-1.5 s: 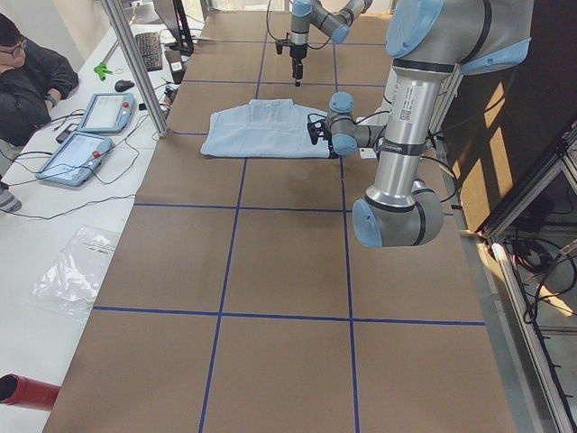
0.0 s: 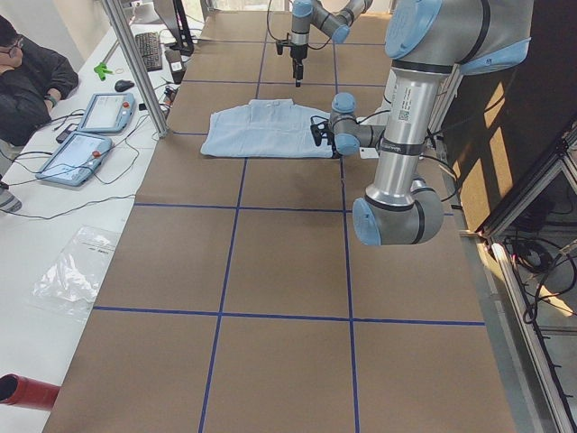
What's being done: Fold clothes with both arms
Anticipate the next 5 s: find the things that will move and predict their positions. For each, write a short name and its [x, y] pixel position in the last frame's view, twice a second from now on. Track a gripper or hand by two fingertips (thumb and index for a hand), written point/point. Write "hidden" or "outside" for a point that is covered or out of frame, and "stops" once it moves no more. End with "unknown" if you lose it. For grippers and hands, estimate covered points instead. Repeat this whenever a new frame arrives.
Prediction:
robot's left gripper: [333, 158]/[329, 146] [333, 158]/[329, 146] [332, 157]/[329, 147] [332, 156]/[329, 147] [330, 153]/[329, 150] [327, 149]/[327, 149] stops
robot's right gripper: [298, 87]/[295, 79] [298, 87]/[295, 79] [298, 87]/[295, 79] [298, 87]/[295, 78] [298, 87]/[295, 78] [300, 88]/[298, 80] [313, 101]/[315, 93] [327, 111]/[334, 102] [327, 118]/[336, 108] [330, 121]/[338, 111] [332, 123]/[340, 112]

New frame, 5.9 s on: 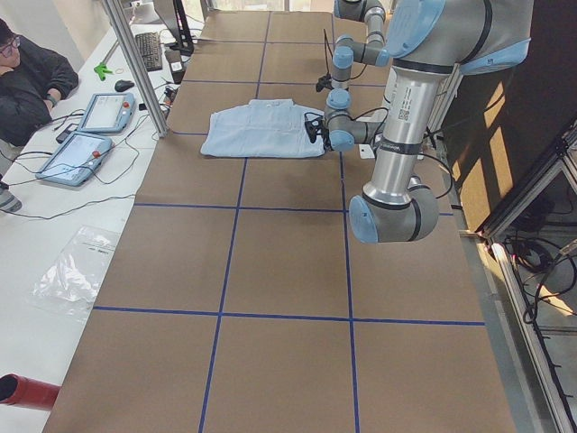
human hand on the right: [46, 106]/[48, 112] [46, 106]/[48, 112] [46, 106]/[48, 112] [46, 106]/[48, 112] [46, 106]/[48, 112] [46, 106]/[48, 112] [46, 106]/[48, 112] [46, 106]/[48, 112] [33, 78]/[31, 78] [18, 49]/[13, 41] [15, 49]/[10, 40]
human hand on the left: [5, 69]/[13, 69] [5, 68]/[12, 69] [5, 67]/[12, 69] [6, 62]/[9, 61] [10, 53]/[4, 46] [11, 49]/[3, 40] [11, 48]/[4, 39] [12, 47]/[5, 38] outside outside outside

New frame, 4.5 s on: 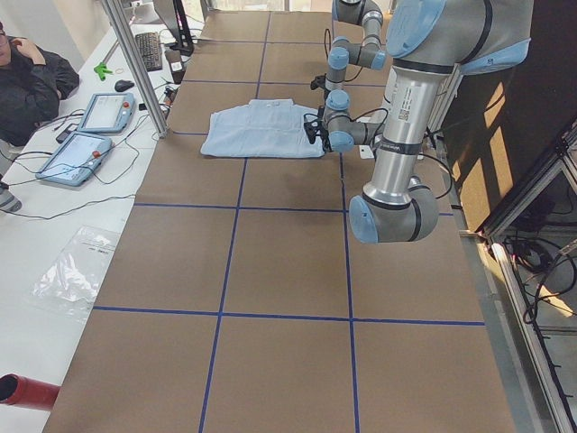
human hand on the right: [18, 49]/[13, 41] [15, 49]/[10, 40] [12, 50]/[7, 39] [9, 51]/[4, 38] [21, 69]/[18, 62] [34, 87]/[33, 87] [46, 105]/[48, 111] stops

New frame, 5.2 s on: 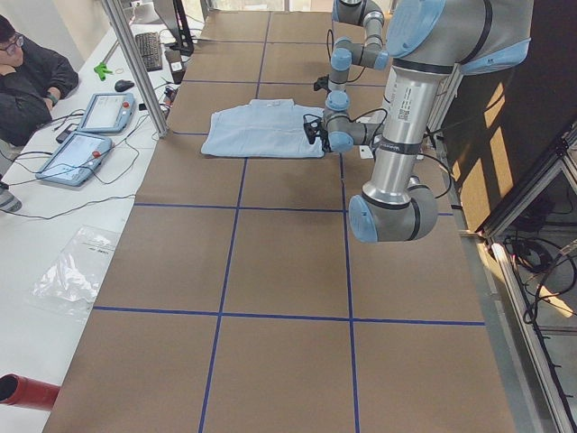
light blue shirt: [265, 132] [265, 131] [274, 131] [283, 130] [292, 130] [299, 132] [306, 134] [300, 135] [294, 136] [289, 137] [286, 138]
robot's left gripper: [323, 149]/[323, 149] [323, 146]/[323, 145] [328, 137]/[328, 137] [344, 129]/[344, 129] [362, 118]/[362, 118] [371, 107]/[371, 107] [349, 109]/[349, 109] [315, 122]/[315, 122] [290, 131]/[290, 131] [268, 143]/[268, 143] [259, 149]/[259, 149]
robot's right gripper: [331, 122]/[331, 122] [330, 120]/[331, 119] [332, 115]/[333, 114] [342, 109]/[343, 108] [353, 94]/[353, 94] [354, 82]/[355, 81] [333, 81]/[334, 80] [304, 88]/[304, 87] [280, 101]/[281, 101] [268, 109]/[269, 109] [258, 121]/[259, 120]

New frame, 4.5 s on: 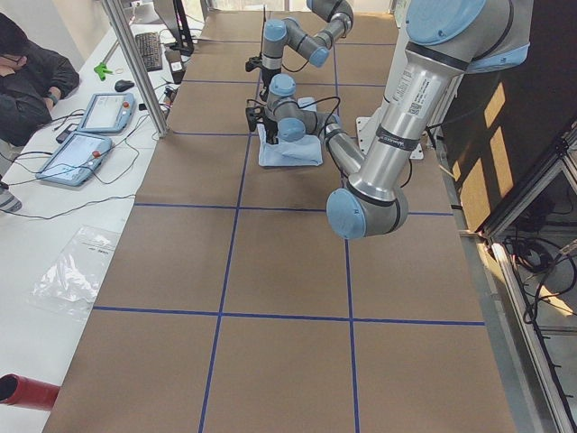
robot's left gripper: [268, 143]/[268, 143] [259, 149]/[259, 149] [260, 152]/[258, 144] [259, 158]/[255, 139] [245, 172]/[244, 151] [214, 208]/[221, 186] [199, 263]/[215, 238] [213, 306]/[227, 275] [229, 325]/[241, 293] [243, 320]/[252, 287] [254, 307]/[260, 275]
robot's right gripper: [268, 109]/[269, 109] [258, 121]/[259, 120] [252, 120]/[256, 116] [244, 112]/[255, 104] [242, 84]/[247, 74] [243, 41]/[243, 32] [260, 17]/[257, 9] [272, 7]/outside [287, 6]/outside stops

